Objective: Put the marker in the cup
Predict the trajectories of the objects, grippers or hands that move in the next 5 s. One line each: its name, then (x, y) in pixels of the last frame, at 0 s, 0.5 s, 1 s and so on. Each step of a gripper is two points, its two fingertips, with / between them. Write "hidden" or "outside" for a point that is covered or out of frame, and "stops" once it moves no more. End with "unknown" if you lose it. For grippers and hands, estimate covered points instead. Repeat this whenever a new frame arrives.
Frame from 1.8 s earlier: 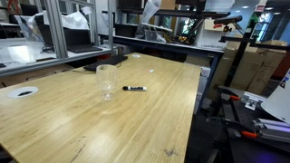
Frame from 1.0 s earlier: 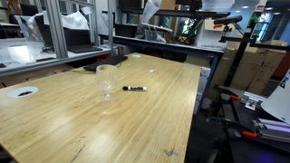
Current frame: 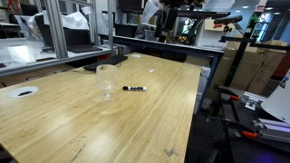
gripper: (156, 37)/(161, 42) (156, 36)/(161, 42) (159, 44)/(165, 49) (148, 48)/(153, 54) (139, 66)/(143, 73) (137, 69)/(140, 76) (137, 71)/(140, 78) (134, 77)/(138, 85) (131, 79)/(134, 88) (131, 80)/(134, 88) (132, 84)/(134, 92)

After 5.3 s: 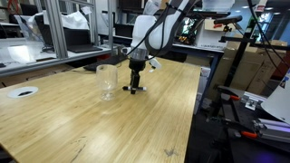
black and white marker: (135, 89) (135, 89) (135, 89) (135, 89) (134, 88) (134, 85) (133, 74) (133, 59) (133, 52) (132, 51) (111, 17)
gripper: (132, 85)/(133, 93) (132, 85)/(133, 93) (131, 86)/(131, 93) (131, 86)/(130, 91) (129, 88)/(129, 89) (128, 88)/(128, 89) (130, 73)/(129, 75) (125, 54)/(124, 56) (126, 49)/(126, 51) (127, 50)/(127, 51) (106, 12)/(104, 13)

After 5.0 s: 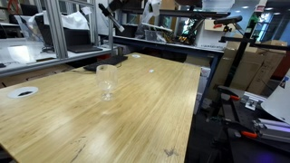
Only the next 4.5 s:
black and white marker: (111, 17) (100, 26) (88, 35) (92, 52) (95, 60) (102, 75) (105, 75) stops
gripper: (106, 12)/(104, 13) outside (81, 26)/(78, 26) (89, 50)/(87, 51) (91, 56)/(88, 57) (94, 56)/(87, 60) (101, 54)/(89, 60) (118, 46)/(109, 52) (122, 27)/(113, 28) (137, 32)/(132, 35)

